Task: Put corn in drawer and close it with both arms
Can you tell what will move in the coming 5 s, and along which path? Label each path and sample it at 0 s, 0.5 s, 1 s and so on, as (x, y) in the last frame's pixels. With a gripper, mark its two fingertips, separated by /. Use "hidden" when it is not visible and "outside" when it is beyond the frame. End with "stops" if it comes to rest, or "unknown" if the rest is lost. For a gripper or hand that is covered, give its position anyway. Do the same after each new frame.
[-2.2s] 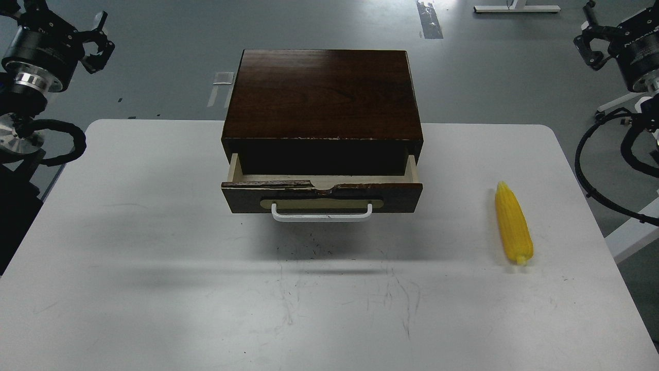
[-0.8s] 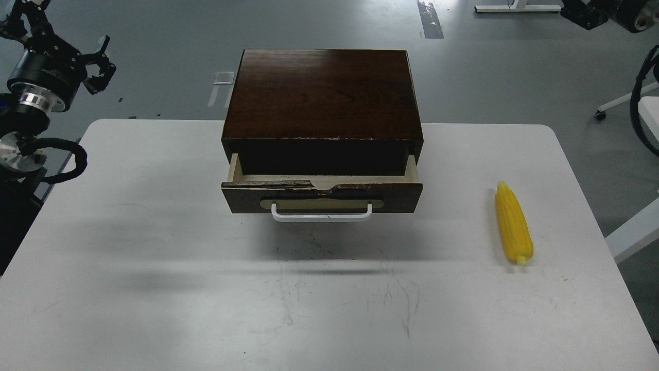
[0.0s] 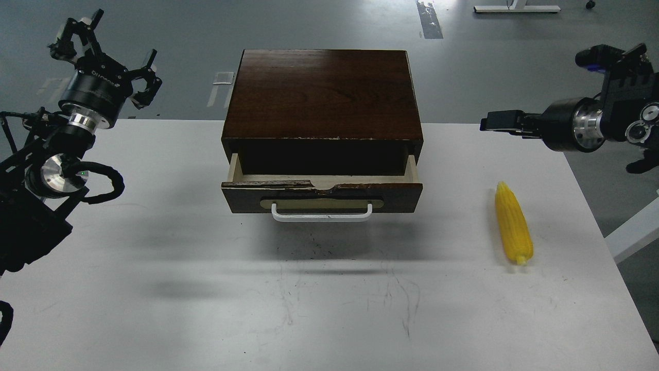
yellow corn cob: (514, 224) (514, 224) (515, 217) (500, 156) (415, 92) (298, 132) (315, 154) (322, 162) (321, 169) (322, 177) (323, 179)
robot's left gripper: (93, 12)/(145, 46) (68, 18)/(121, 52) (62, 20)/(116, 54) (54, 19)/(108, 53) (60, 23)/(112, 59) (57, 26)/(108, 64) (44, 26)/(96, 64) (45, 31)/(97, 68) (21, 14)/(77, 54) outside (300, 45)/(300, 45)
robot's right gripper: (485, 125)/(523, 134) (494, 204)/(527, 209) (502, 220)/(510, 221) (507, 146)/(508, 146) (399, 71)/(399, 71) (308, 141)/(308, 141) (331, 171)/(331, 150) (336, 173)/(337, 141) (314, 80)/(341, 39) outside outside

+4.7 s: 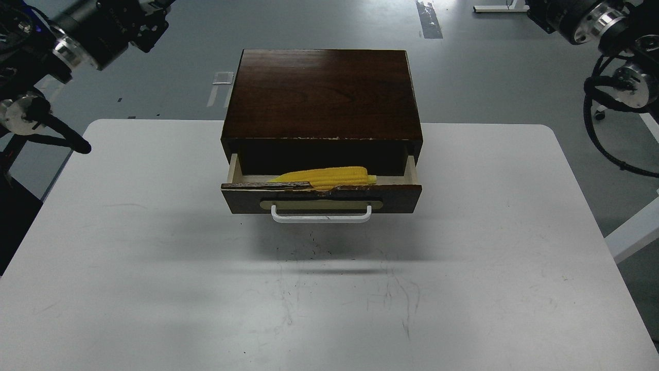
yellow corn cob: (323, 179) (323, 179) (323, 179) (323, 179) (323, 179) (323, 177) (322, 174) (321, 167) (320, 160) hidden hidden
dark wooden drawer with white handle: (322, 182) (322, 182) (322, 182) (322, 182) (322, 182) (322, 181) (321, 178) (321, 171) (320, 164) (321, 158) (322, 153)
robot's left gripper: outside (327, 113)/(327, 113) (323, 227)/(323, 227) (316, 242)/(316, 242) (318, 237)/(318, 237) (311, 228)/(311, 228) (308, 221)/(308, 221) (304, 206)/(304, 206) (302, 197)/(302, 197) (302, 187)/(302, 187) (300, 182)/(300, 182)
robot's right gripper: outside outside/(593, 2) outside/(599, 18) (639, 16)/(585, 54) (622, 54)/(569, 84) (610, 63)/(559, 92) (613, 69)/(562, 97) (614, 69)/(563, 97) (616, 72)/(565, 100) (627, 80)/(576, 108) (631, 81)/(579, 109)

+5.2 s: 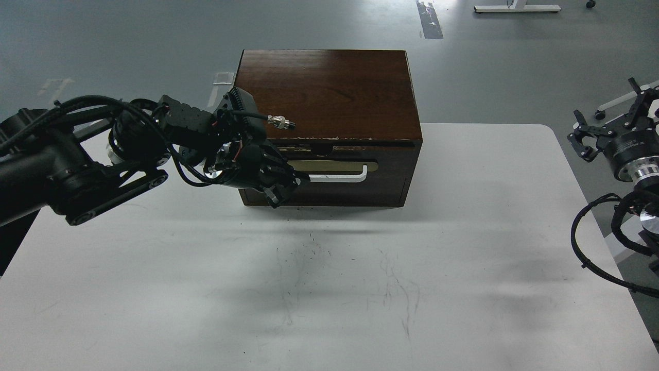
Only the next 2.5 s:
robot's left gripper: (300, 180)/(300, 180) (297, 172)/(297, 172) (326, 182)/(326, 182) (290, 43)/(274, 54) outside (31, 46)/(83, 78)
robot's right gripper: (632, 81)/(581, 109) (635, 80)/(583, 109) (635, 81)/(584, 110) (645, 75)/(591, 104) (651, 46)/(593, 76) outside/(598, 48)

